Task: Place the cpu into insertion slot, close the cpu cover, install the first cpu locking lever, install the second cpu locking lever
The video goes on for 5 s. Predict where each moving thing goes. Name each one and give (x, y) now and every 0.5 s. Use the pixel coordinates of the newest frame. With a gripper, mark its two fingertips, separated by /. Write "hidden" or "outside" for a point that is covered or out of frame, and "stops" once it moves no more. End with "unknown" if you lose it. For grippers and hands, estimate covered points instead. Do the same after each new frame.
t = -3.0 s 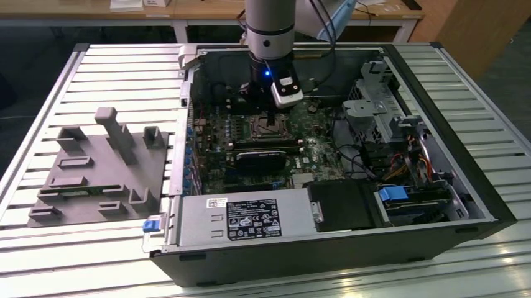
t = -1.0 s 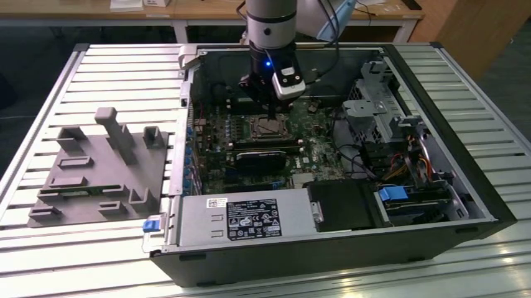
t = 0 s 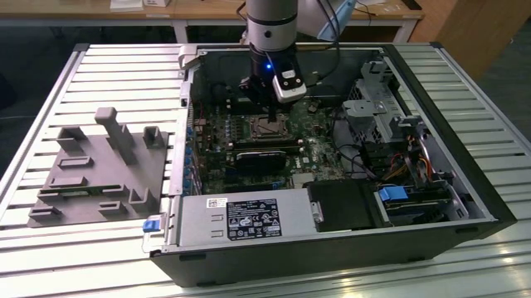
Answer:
gripper: (273, 123)/(273, 123) (274, 125)/(273, 125) (274, 128)/(274, 128) (275, 131)/(274, 131) (274, 133)/(274, 133) (272, 135)/(272, 135) (269, 136)/(269, 136) stops

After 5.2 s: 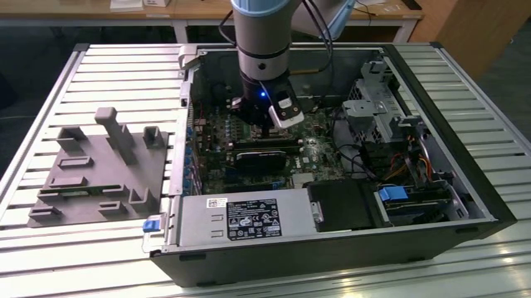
gripper: (266, 138)/(266, 138) (265, 137)/(265, 137) (264, 138)/(264, 138) (264, 139)/(264, 139) (262, 139)/(262, 139) (261, 140)/(261, 140) (258, 140)/(258, 140) (256, 140)/(256, 140) (253, 140)/(253, 140) stops

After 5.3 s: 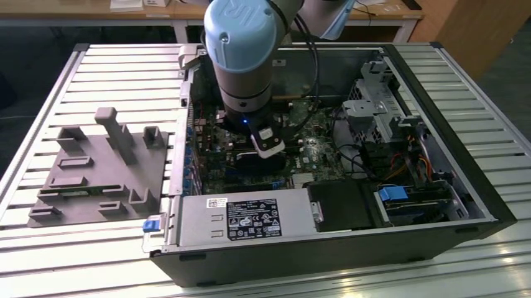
gripper: (252, 141)/(252, 141) (252, 141)/(252, 141) (251, 141)/(251, 141) (251, 142)/(251, 142) (251, 141)/(251, 141) (251, 139)/(251, 139) (251, 137)/(251, 137) (254, 136)/(254, 136) (261, 135)/(261, 135) (268, 135)/(268, 135) (270, 134)/(270, 134)

